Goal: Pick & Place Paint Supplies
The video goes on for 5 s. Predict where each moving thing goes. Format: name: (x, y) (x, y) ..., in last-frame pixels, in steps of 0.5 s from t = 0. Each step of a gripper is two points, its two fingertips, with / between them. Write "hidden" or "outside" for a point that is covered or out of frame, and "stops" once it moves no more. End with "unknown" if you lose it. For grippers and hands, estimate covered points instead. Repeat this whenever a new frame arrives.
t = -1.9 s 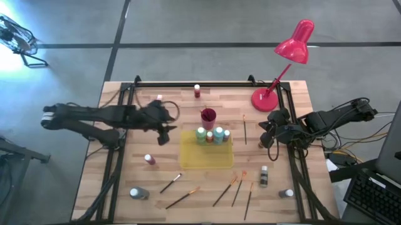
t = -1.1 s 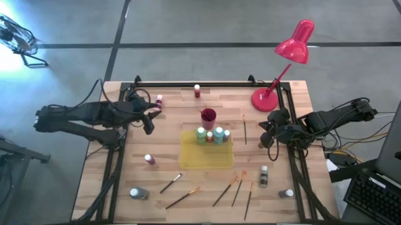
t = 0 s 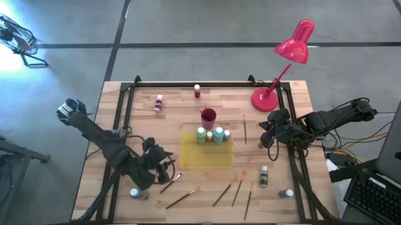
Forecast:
robot's left gripper: (173, 154)/(176, 161) (174, 166)/(177, 172) (176, 170)/(179, 175) (176, 173)/(180, 178) (179, 172)/(182, 177) (180, 170)/(184, 175) (182, 171)/(185, 176) (183, 174)/(184, 174) (183, 175)/(183, 175) (185, 169)/(185, 169) (189, 149)/(189, 149)

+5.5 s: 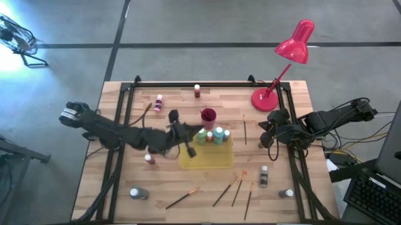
black paintbrush with silver ferrule: (202, 127) (208, 116) (214, 106) (217, 104) (217, 107) (215, 110) (213, 113) (212, 113) (211, 113) hidden (206, 115)
robot's left gripper: (204, 122)/(204, 122) (213, 101)/(213, 101) (217, 97)/(217, 97) (220, 99)/(220, 99) (221, 102)/(221, 102) (221, 107)/(221, 107) (220, 110)/(220, 110) (220, 109)/(220, 111) (221, 107)/(222, 109) (226, 103)/(226, 105) (216, 98)/(217, 100)

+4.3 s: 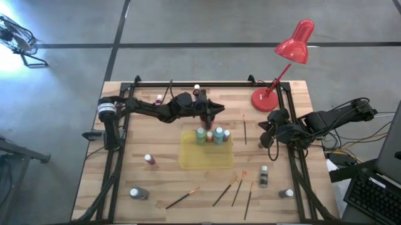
robot's left gripper: (225, 105)/(225, 107) (222, 99)/(222, 102) (204, 94)/(204, 96) (184, 91)/(185, 93) (163, 83)/(165, 85) (159, 79)/(161, 80) (162, 81)/(163, 82) (160, 84)/(161, 85) (156, 85)/(159, 88) (155, 86)/(162, 90) (155, 90)/(162, 93)

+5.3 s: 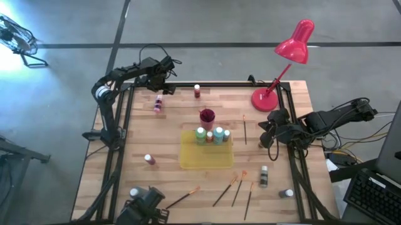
pink paint bottle with purple label: (158, 103) (158, 103) (158, 103) (158, 103) (157, 104) (157, 104) (157, 104) (156, 105) (156, 105) (161, 101) (174, 100)
robot's left gripper: (157, 91)/(164, 93) (157, 92)/(164, 94) (157, 94)/(164, 96) (158, 94)/(163, 96) (159, 95)/(162, 96) (158, 95)/(162, 97) (157, 97)/(162, 99) (158, 97)/(162, 98) (158, 97)/(162, 99) (161, 92)/(165, 94) (179, 87)/(182, 89)

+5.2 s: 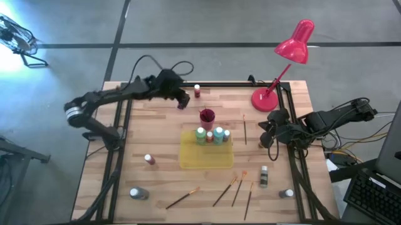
pink paint bottle with purple label: (182, 102) (187, 117) (186, 131) (191, 136) stops
robot's left gripper: (186, 91)/(188, 93) (187, 107)/(189, 111) (187, 124)/(187, 129) (192, 129)/(193, 134) (195, 129)/(197, 133) stops

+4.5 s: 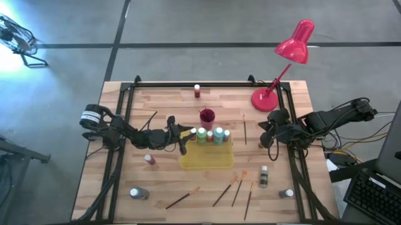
robot's left gripper: (195, 127)/(197, 133) (195, 127)/(197, 133) (189, 124)/(191, 130) (184, 144)/(184, 146) (187, 149)/(187, 149) (191, 143)/(191, 143) (192, 140)/(192, 140) (193, 139)/(193, 139) (188, 139)/(188, 139) (173, 152)/(173, 152) (144, 177)/(145, 182)

